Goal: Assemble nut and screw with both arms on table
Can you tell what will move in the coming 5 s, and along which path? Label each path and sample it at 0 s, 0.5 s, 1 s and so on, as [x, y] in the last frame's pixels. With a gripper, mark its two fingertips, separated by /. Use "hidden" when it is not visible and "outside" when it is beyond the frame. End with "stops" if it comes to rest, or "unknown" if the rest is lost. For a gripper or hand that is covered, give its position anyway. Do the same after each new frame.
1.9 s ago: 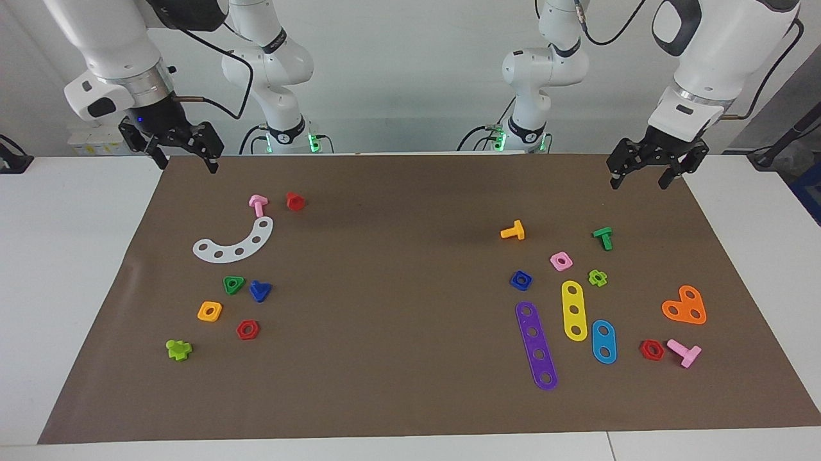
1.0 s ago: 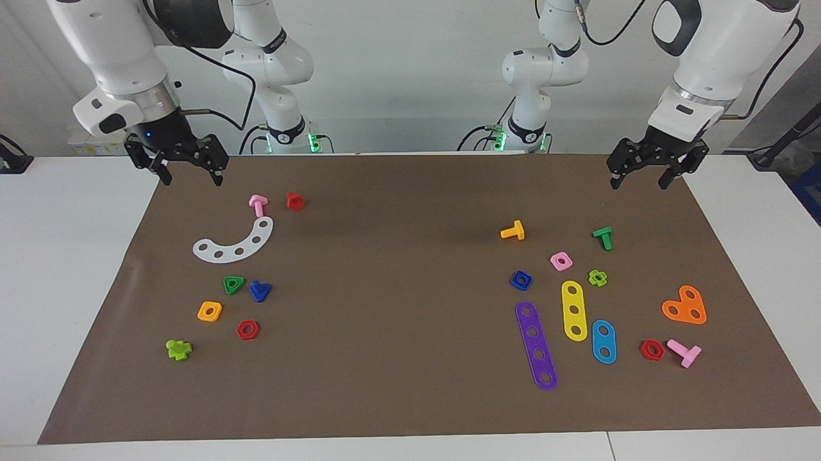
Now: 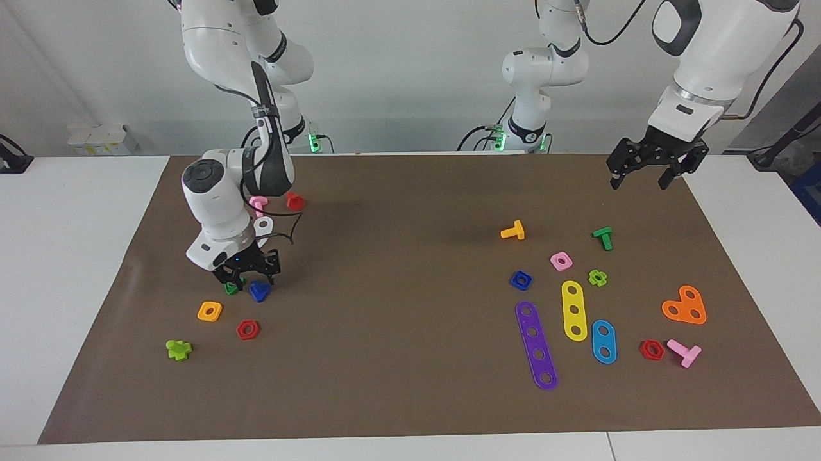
blue triangle-head screw: [260, 291] [260, 291] [260, 291] [301, 278] [381, 265] [410, 278] [413, 286] stops
robot's left gripper: [617, 185]/[662, 184] [617, 185]/[662, 184] [617, 185]/[662, 184] [617, 185]/[662, 184] [616, 185]/[661, 184] [616, 185]/[661, 185] [587, 200]/[628, 203] [547, 241]/[585, 252] [524, 261]/[557, 275] [508, 269]/[538, 284] [507, 270]/[535, 285]
robot's right gripper: [240, 287]/[271, 282] [250, 287]/[265, 284] [251, 288]/[259, 286] [293, 272]/[301, 271] [385, 263]/[393, 263] [410, 277]/[417, 278] [407, 280]/[419, 280] [340, 260]/[380, 266] [224, 233]/[269, 240] [179, 176]/[226, 182] [180, 169]/[226, 173]

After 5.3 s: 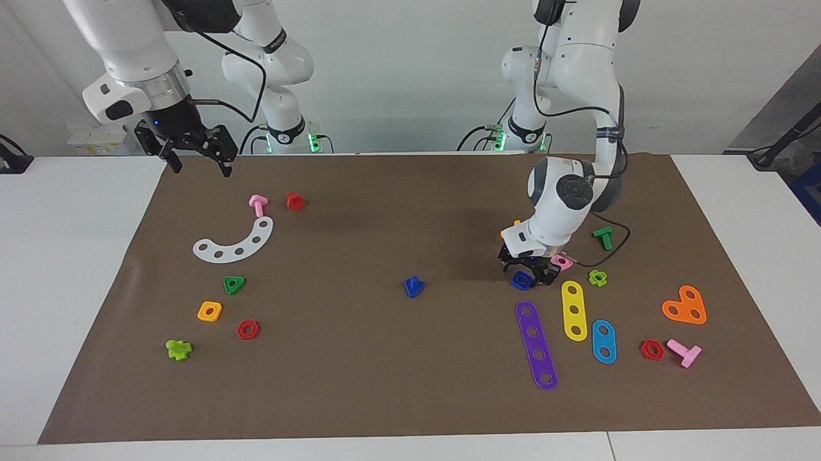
blue square nut: [521, 279] [520, 280] [518, 280] [502, 278] [465, 274] [434, 271] [417, 273] [414, 278] stops
robot's left gripper: [507, 271]/[532, 284] [513, 275]/[529, 283] [514, 278]/[531, 284] [488, 274]/[506, 275] [442, 268]/[459, 267] [413, 268]/[431, 266] [407, 270]/[424, 268] [403, 273]/[420, 271] [403, 276]/[420, 274] [407, 279]/[424, 277] [400, 281]/[431, 277]

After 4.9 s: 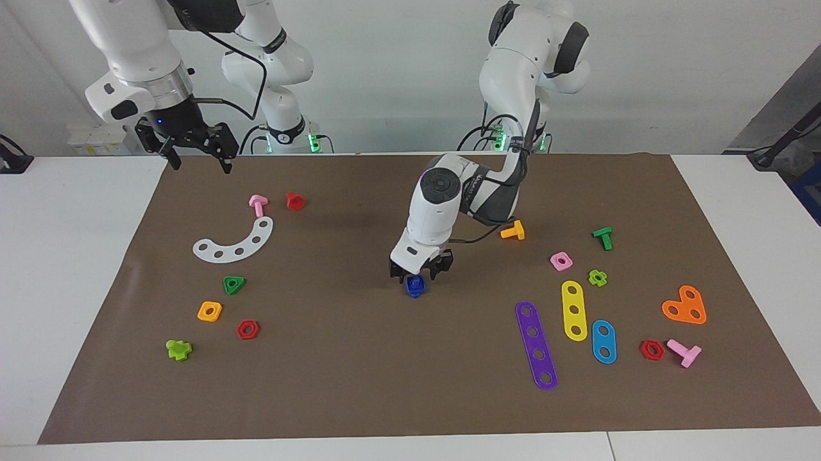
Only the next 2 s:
robot's left gripper: [402, 281]/[429, 278] [427, 290]/[462, 282] [571, 283]/[609, 276] [631, 227]/[675, 224] [642, 195]/[688, 193]

